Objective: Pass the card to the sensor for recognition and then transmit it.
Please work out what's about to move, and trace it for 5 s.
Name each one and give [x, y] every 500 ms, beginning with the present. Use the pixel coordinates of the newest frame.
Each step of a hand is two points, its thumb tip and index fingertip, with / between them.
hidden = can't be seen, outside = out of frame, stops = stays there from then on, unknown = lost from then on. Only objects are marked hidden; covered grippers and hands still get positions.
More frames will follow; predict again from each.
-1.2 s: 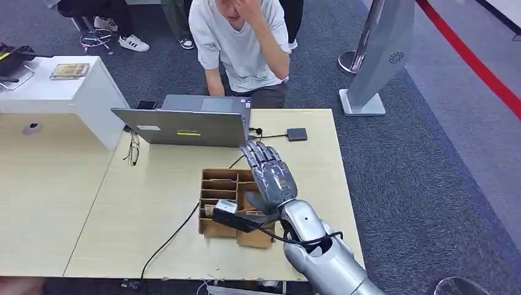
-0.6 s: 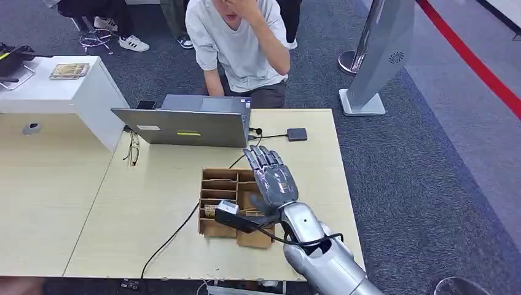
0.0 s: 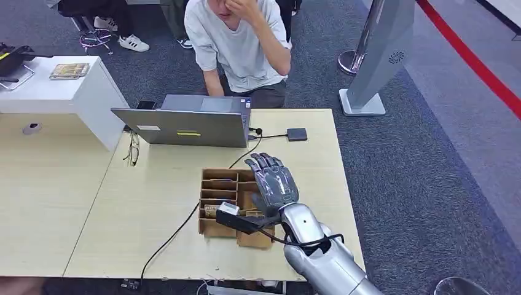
tan printed card: hidden hidden hidden [257, 185] [258, 184] [257, 177] [261, 166] [263, 159] [267, 141] [272, 123] [265, 106]
robot hand: [253, 196]/[247, 161] [254, 195]/[247, 163] [255, 192]/[250, 170] [255, 188]/[254, 180] [255, 187]/[254, 180] [254, 180]/[253, 174] [252, 170]/[252, 164] [252, 163]/[251, 157] [245, 166]/[249, 140] [238, 169]/[246, 123] [232, 176]/[245, 116]
human hand on the right: [234, 12]/[225, 3] [226, 16]/[216, 11] [227, 16]/[217, 6] [243, 16]/[237, 6] [250, 52]/[244, 48] [267, 108]/[269, 117] [267, 109]/[269, 119] [263, 101]/[256, 130] [266, 104]/[264, 125] [269, 106]/[272, 120] [264, 102]/[267, 110]

